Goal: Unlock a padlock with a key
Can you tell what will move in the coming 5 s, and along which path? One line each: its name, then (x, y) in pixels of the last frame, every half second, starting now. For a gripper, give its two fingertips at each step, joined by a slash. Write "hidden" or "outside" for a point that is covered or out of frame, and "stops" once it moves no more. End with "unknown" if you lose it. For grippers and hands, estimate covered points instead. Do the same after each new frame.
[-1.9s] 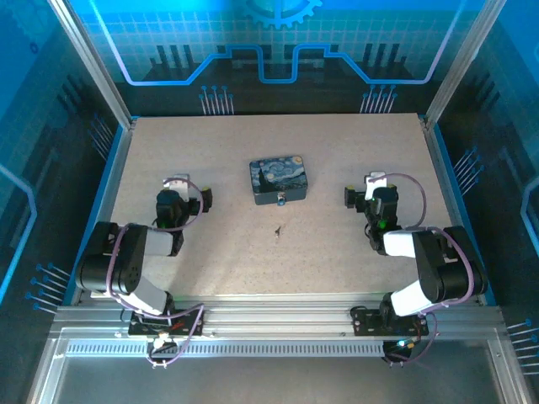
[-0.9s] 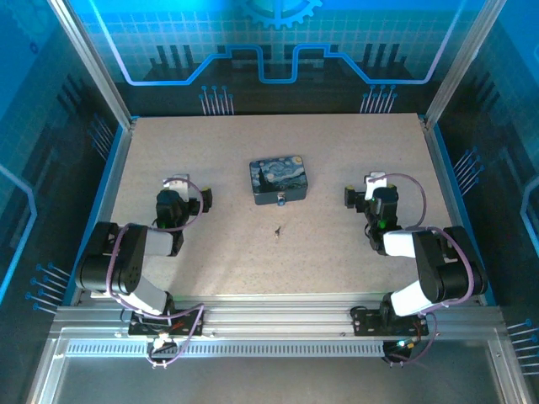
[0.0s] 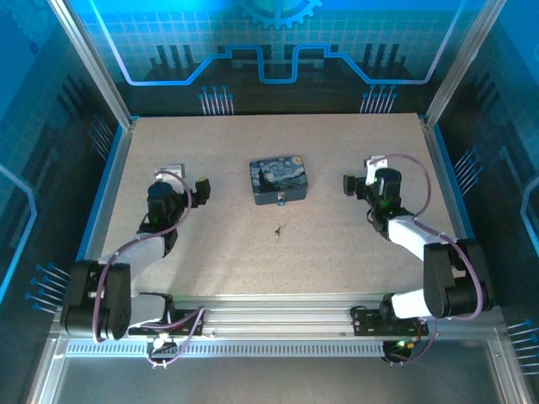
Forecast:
robot's left gripper: (171, 179)/(200, 178) (231, 203)/(245, 207) (258, 224)/(262, 224) (268, 228)/(272, 227) (272, 227)/(277, 226) (273, 230)/(279, 228) (274, 230)/(280, 228) (275, 229)/(277, 229) stops
robot's right gripper: (359, 177)/(389, 178) (316, 201)/(337, 198) (315, 219)/(322, 219) (303, 233)/(305, 233) (300, 233)/(301, 233) (300, 233)/(301, 233) (300, 233)/(301, 233) (300, 233)/(301, 233) (296, 229)/(298, 230) (293, 229)/(297, 231) (298, 228)/(303, 232)

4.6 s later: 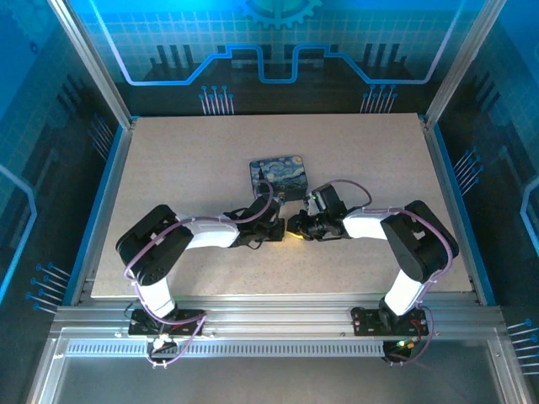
robot's right gripper: (292, 228)/(297, 231) (300, 228)/(304, 231) (302, 228)/(306, 231) (304, 230)/(309, 233) (309, 227)/(313, 230) (318, 227)/(323, 230) (320, 228)/(324, 231) (320, 227)/(325, 230) (321, 227)/(325, 230) (322, 228)/(326, 231) (320, 224)/(324, 227)

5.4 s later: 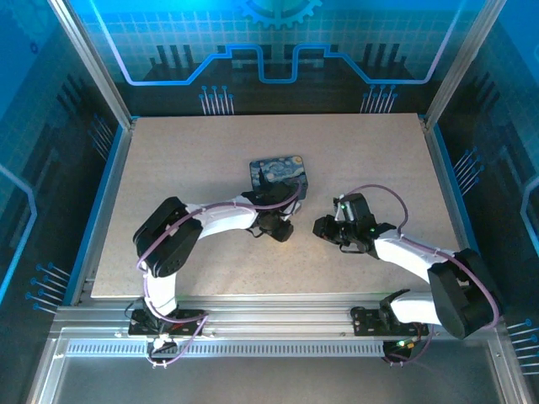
robot's left gripper: (278, 226)/(284, 231) (278, 229)/(281, 232) (282, 227)/(282, 227) (281, 226)/(281, 226) (276, 223)/(276, 223) (275, 224)/(275, 224) (275, 224)/(275, 224) (266, 220)/(277, 231) (258, 211)/(273, 227) (269, 210)/(274, 221) (276, 215)/(276, 215)
robot's right gripper: (321, 228)/(325, 230) (320, 227)/(325, 230) (319, 225)/(324, 228) (313, 224)/(318, 228) (304, 215)/(311, 220) (285, 214)/(292, 218) (283, 218)/(285, 220) (285, 215)/(285, 215) (292, 199)/(292, 199) (284, 208)/(284, 208) (281, 207)/(281, 207)

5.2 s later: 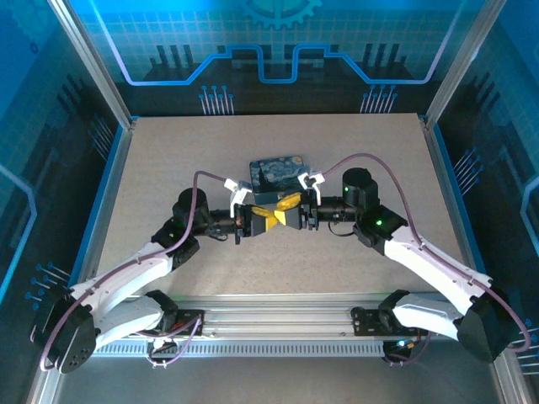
small metal keys on a ring: hidden hidden (270, 217) hidden hidden hidden hidden (270, 213) (261, 219) (245, 228) (241, 232)
robot's left gripper: (275, 214)/(275, 215) (273, 215)/(273, 215) (264, 212)/(270, 223) (266, 206)/(270, 216) (269, 208)/(272, 214) (270, 209)/(272, 215) (270, 209)/(272, 214) (271, 212)/(271, 212) (252, 215)/(252, 215) (238, 231)/(238, 231) (235, 235)/(235, 235)
robot's right gripper: (278, 206)/(282, 201) (275, 205)/(276, 203) (275, 202)/(275, 202) (271, 207)/(271, 207) (275, 202)/(275, 202) (275, 200)/(275, 200) (275, 201)/(275, 201) (274, 202)/(277, 199) (281, 195)/(297, 191) (284, 208)/(299, 206) (282, 202)/(295, 201)

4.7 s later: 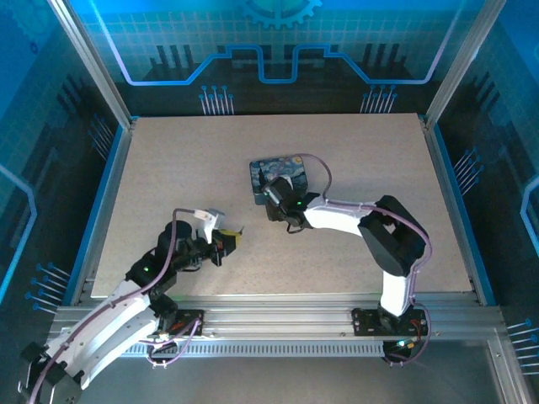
small metal keys on a ring: (242, 231) (240, 232) (241, 234) (253, 229) (265, 224) (270, 217) (270, 210) stops
robot's left gripper: (236, 233)/(236, 233) (235, 235)/(235, 235) (235, 236)/(236, 236) (243, 234)/(243, 235) (262, 232)/(262, 232) (266, 216)/(266, 216) (267, 212)/(267, 212) (266, 208)/(266, 208) stops
robot's right gripper: (281, 204)/(295, 202) (282, 201)/(295, 201) (286, 200)/(291, 200) (284, 198)/(288, 198) (283, 199)/(286, 199) stops

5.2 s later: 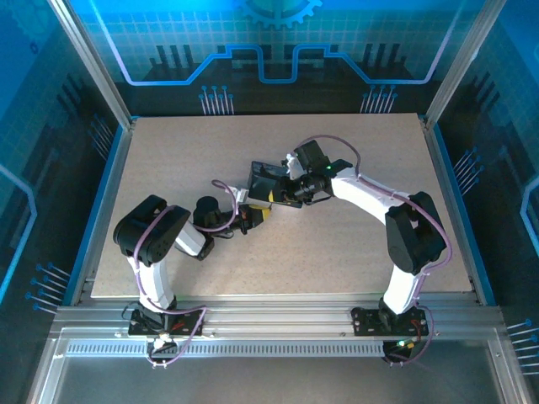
small metal keys on a ring: (270, 207) (272, 207) (272, 206) (271, 204) (271, 203) (270, 202) (271, 203) (272, 203) (273, 210) (275, 221) (276, 224)
blue Starry Night tin box: (276, 184) (281, 186) (282, 186) (282, 185) (282, 184) (281, 184) (280, 185) (281, 186) (282, 189) (284, 194) (285, 195)
small metal padlock: (271, 198) (274, 198) (275, 197) (275, 194) (274, 193) (274, 192) (274, 193) (274, 195) (275, 203) (277, 215) (279, 219)
robot's left gripper: (268, 208)/(268, 208) (268, 207)/(268, 207) (268, 205)/(268, 205) (268, 204)/(268, 204) (268, 202)/(268, 202) (267, 201)/(267, 201) (267, 201)/(267, 201) (270, 201)/(270, 201) (272, 206)/(272, 206) (275, 224)/(276, 224) (272, 226)/(272, 226)
robot's right gripper: (279, 199)/(283, 199) (282, 200)/(286, 201) (282, 198)/(285, 199) (282, 197)/(284, 198) (281, 194)/(283, 196) (280, 194)/(282, 196) (280, 195)/(283, 197) (281, 197)/(283, 199) (282, 200)/(285, 202) (280, 217)/(292, 222) (288, 220)/(300, 226)

